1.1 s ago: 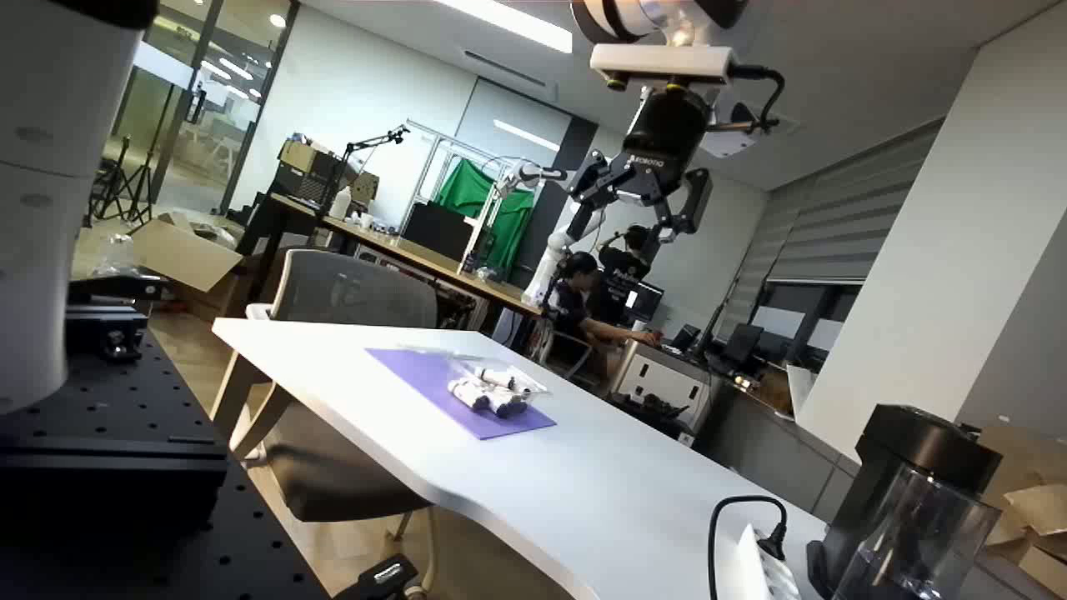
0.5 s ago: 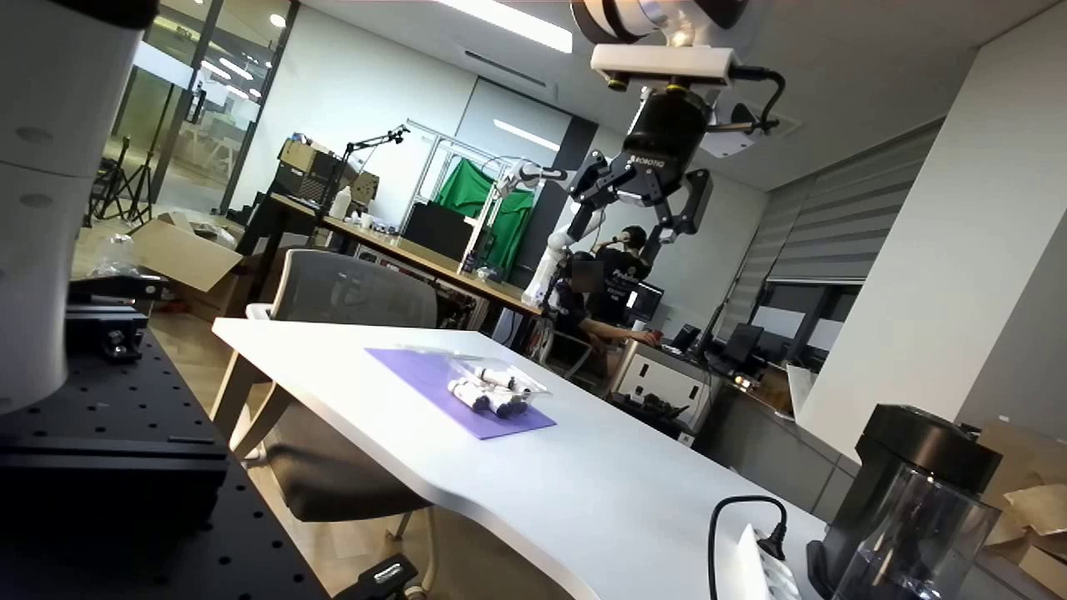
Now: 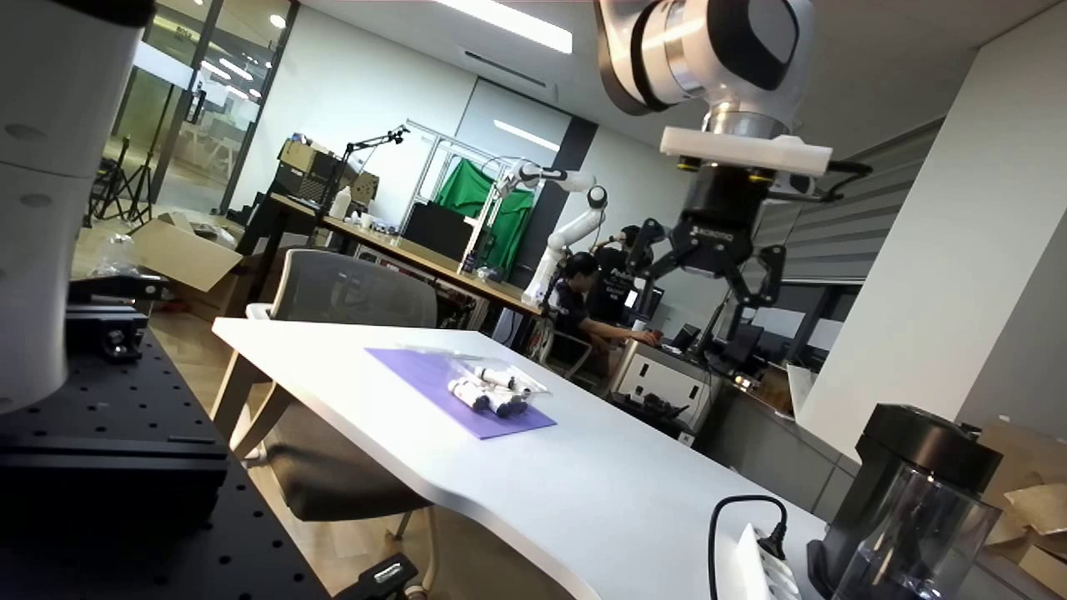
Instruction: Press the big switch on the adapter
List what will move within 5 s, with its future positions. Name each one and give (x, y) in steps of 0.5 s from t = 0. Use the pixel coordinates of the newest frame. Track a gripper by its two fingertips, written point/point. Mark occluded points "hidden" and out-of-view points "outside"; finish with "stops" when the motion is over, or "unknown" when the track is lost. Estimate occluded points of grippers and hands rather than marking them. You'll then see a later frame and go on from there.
gripper: (726, 338)/(645, 314) (789, 436)/(737, 418) (819, 481)/(816, 480) (822, 483)/(822, 483) (816, 523)/(815, 523) (820, 598)/(819, 598) outside outside outside stops

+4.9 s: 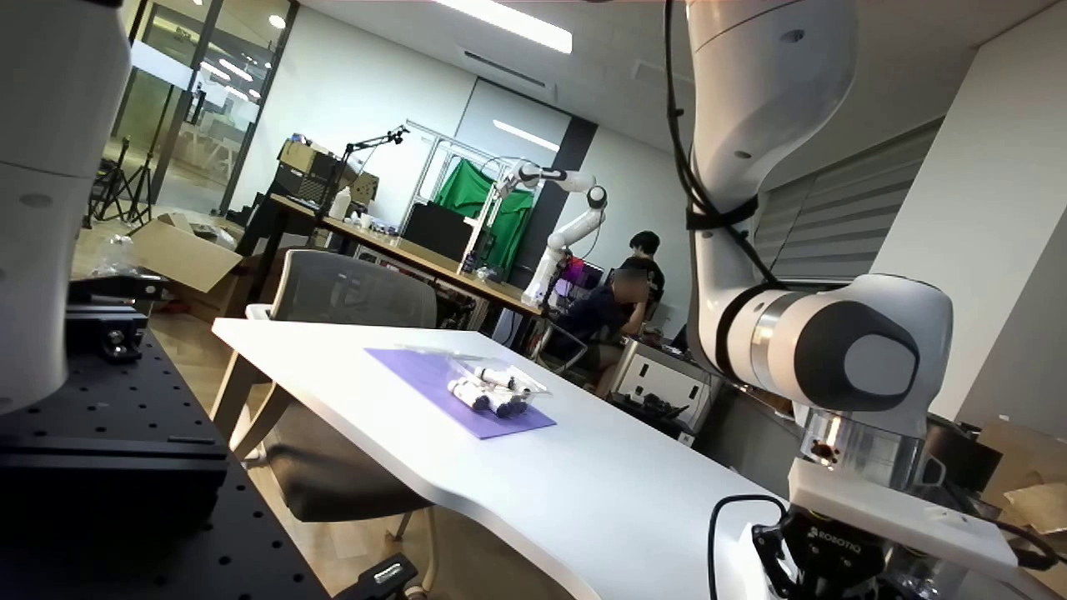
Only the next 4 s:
gripper: outside outside outside outside outside outside (906, 505)/(884, 495) (922, 518)/(845, 481) (923, 520)/(815, 462)

